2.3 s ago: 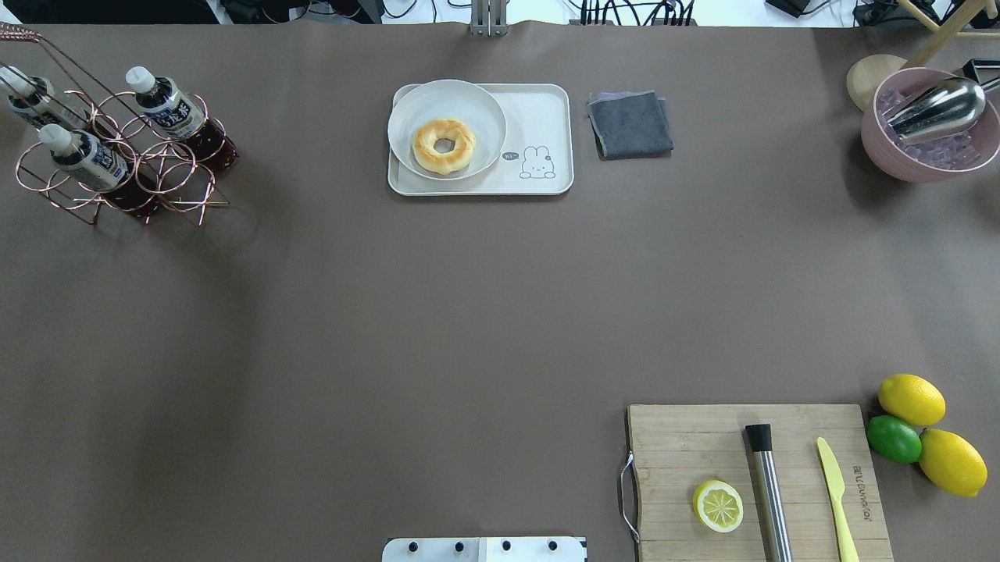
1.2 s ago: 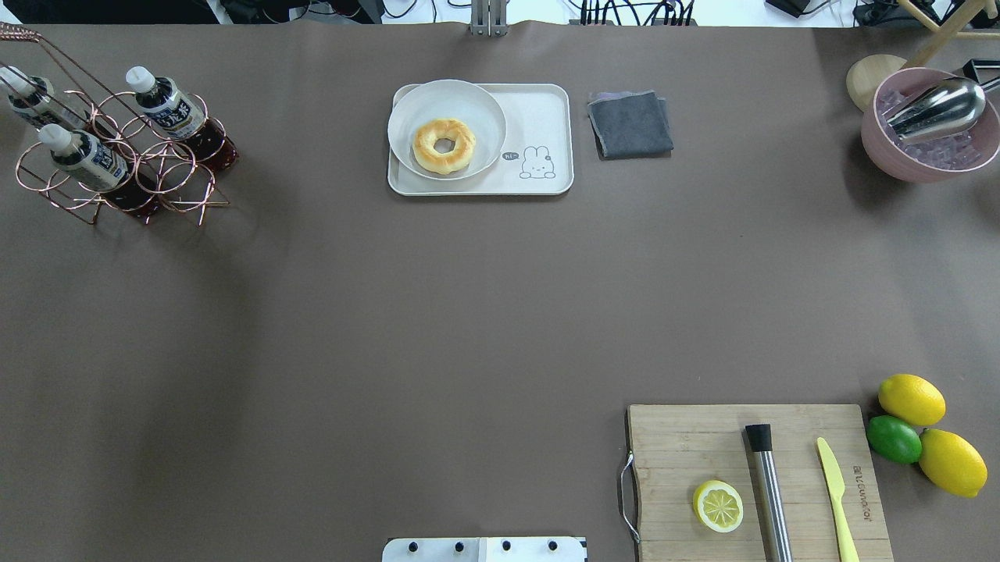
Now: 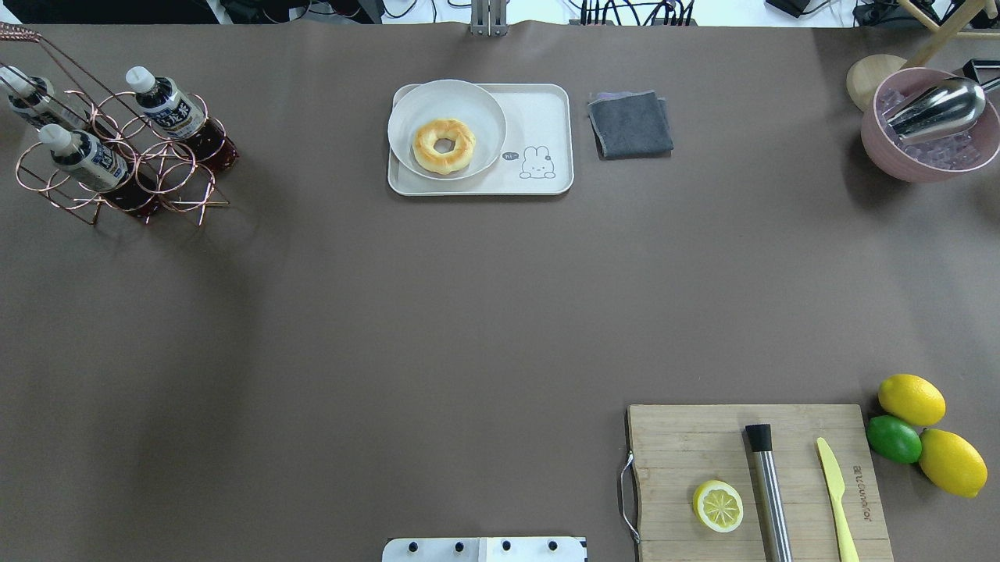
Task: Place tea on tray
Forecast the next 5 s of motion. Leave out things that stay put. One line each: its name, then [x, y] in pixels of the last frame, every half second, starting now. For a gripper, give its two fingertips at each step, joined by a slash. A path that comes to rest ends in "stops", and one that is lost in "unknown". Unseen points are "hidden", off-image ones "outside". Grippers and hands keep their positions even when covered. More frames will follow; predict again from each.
robot's left gripper: outside outside outside outside outside outside outside [4, 125]/[57, 131] [1, 125]/[55, 144] outside/[47, 163] [8, 154]/[77, 163]

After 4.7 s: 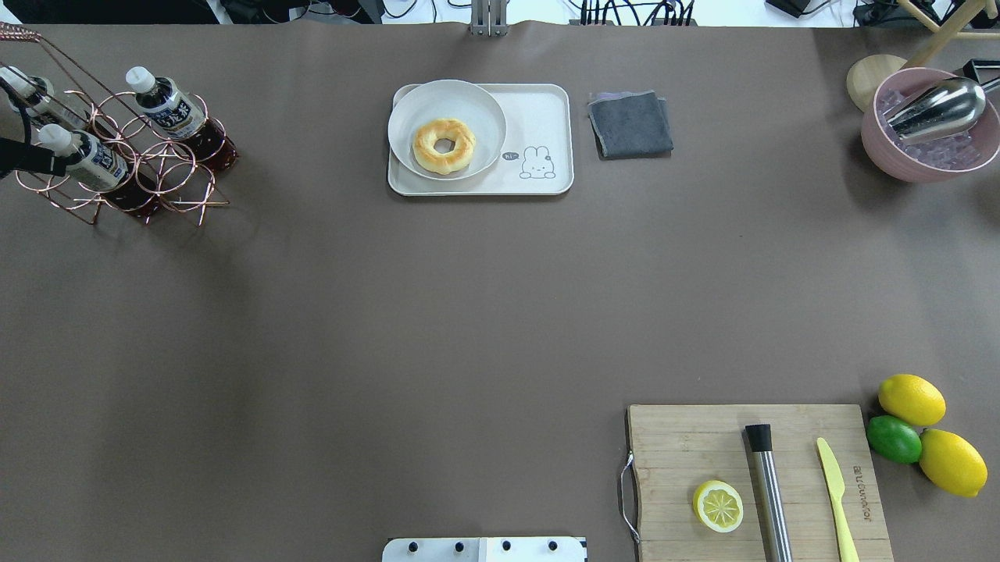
tea bottle with white cap: [103, 173] [103, 173] [103, 173] [103, 173] [103, 173] [102, 172] [96, 164] [70, 132] [45, 104] [44, 135] [123, 196]
robot's left gripper: outside/[62, 166] [11, 145]/[81, 155] [21, 129]/[90, 144] [36, 125]/[100, 140] [39, 128]/[97, 142] [44, 132]/[77, 140] [35, 121]/[58, 126] [0, 77]/[24, 81] outside outside [23, 149]/[51, 152]

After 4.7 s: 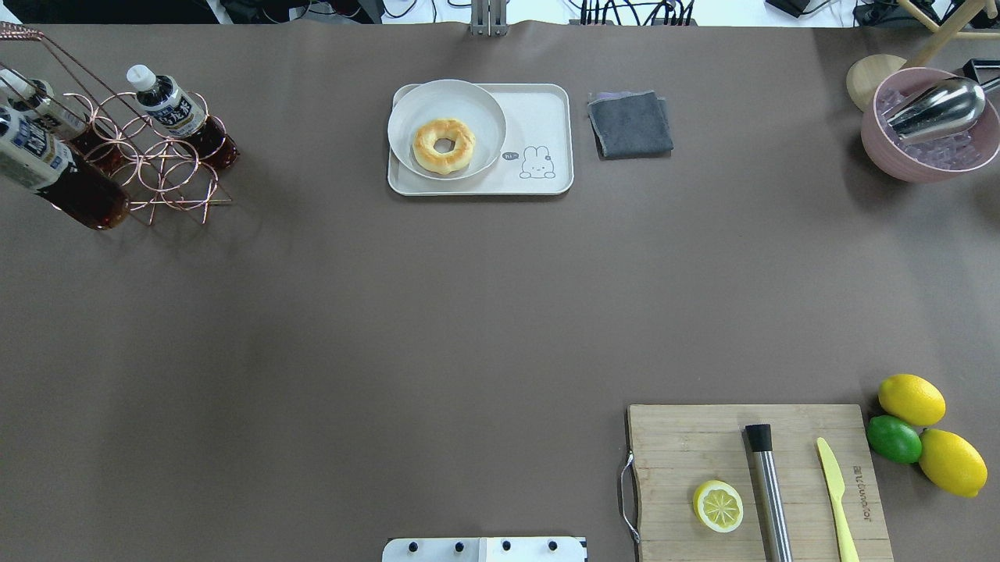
tea bottle with white cap: [55, 173] [183, 217] [312, 242] [419, 262] [466, 284] [477, 299] [477, 306] stops
robot's left gripper: outside [104, 166]/[133, 167] [249, 191]/[280, 190] [389, 215]/[419, 214] [454, 243]/[483, 242] [464, 267]/[491, 267] [461, 276]/[487, 276] [446, 268]/[504, 268] [391, 243]/[469, 252] [306, 209]/[378, 222] [221, 169]/[291, 185]
robot's right gripper: outside outside outside outside outside outside outside outside outside outside [952, 116]/outside

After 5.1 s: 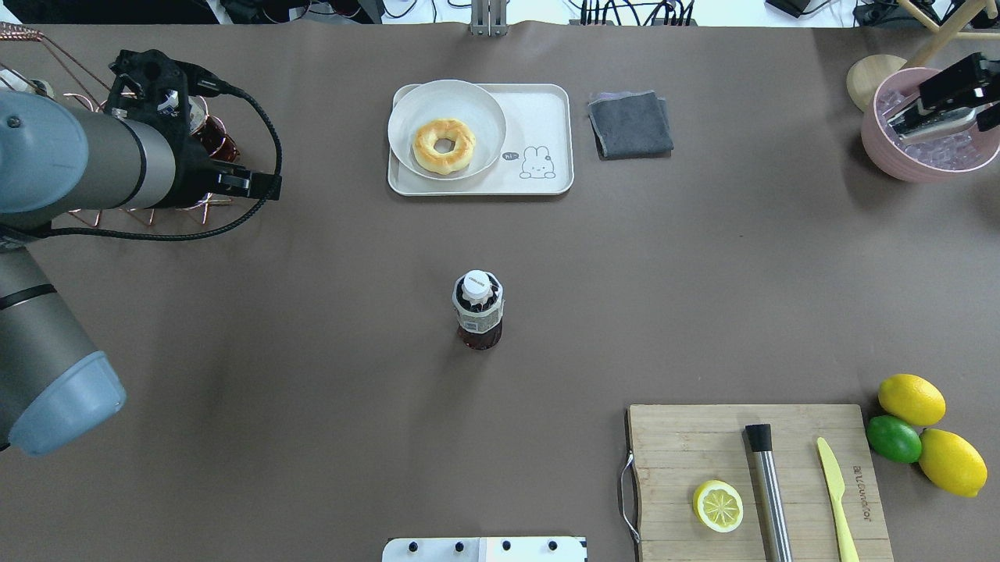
tea bottle with white cap: [478, 309] [478, 309] [478, 309] [478, 309] [478, 309] [478, 309] [478, 309] [478, 309] [478, 309] [486, 280] [513, 213]
robot's left gripper: [205, 167]/[275, 182] [80, 167]/[151, 190] outside outside outside stops
robot's right gripper: [914, 116]/[981, 117] [771, 132]/[839, 131] [645, 168]/[721, 170] [545, 223]/[628, 225] [476, 263]/[558, 260] [444, 274]/[524, 270] [435, 275]/[512, 270] [444, 284]/[517, 280] [457, 294]/[500, 292] [466, 275]/[493, 275] [502, 184]/[530, 184]

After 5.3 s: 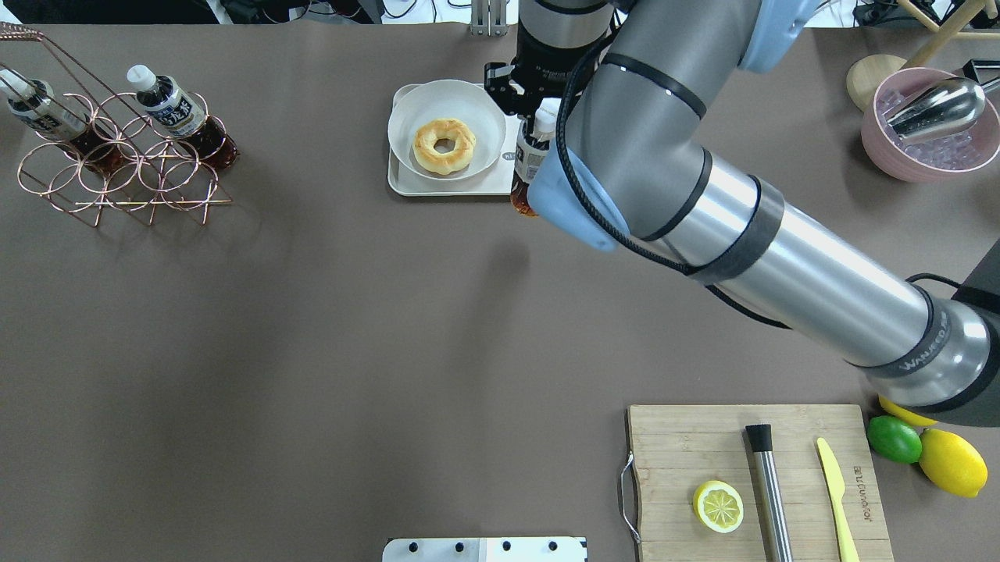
tea bottle with white cap: [536, 159] [555, 102] [552, 97] [547, 97] [544, 104] stops
robot's right gripper: [529, 124]/[557, 124] [548, 54]/[573, 54] [553, 45]/[576, 45] [538, 55]/[562, 54] [535, 67]/[558, 66] [517, 61]/[570, 59] [551, 67]/[624, 64] [726, 116]/[805, 106] [946, 115]/outside outside outside

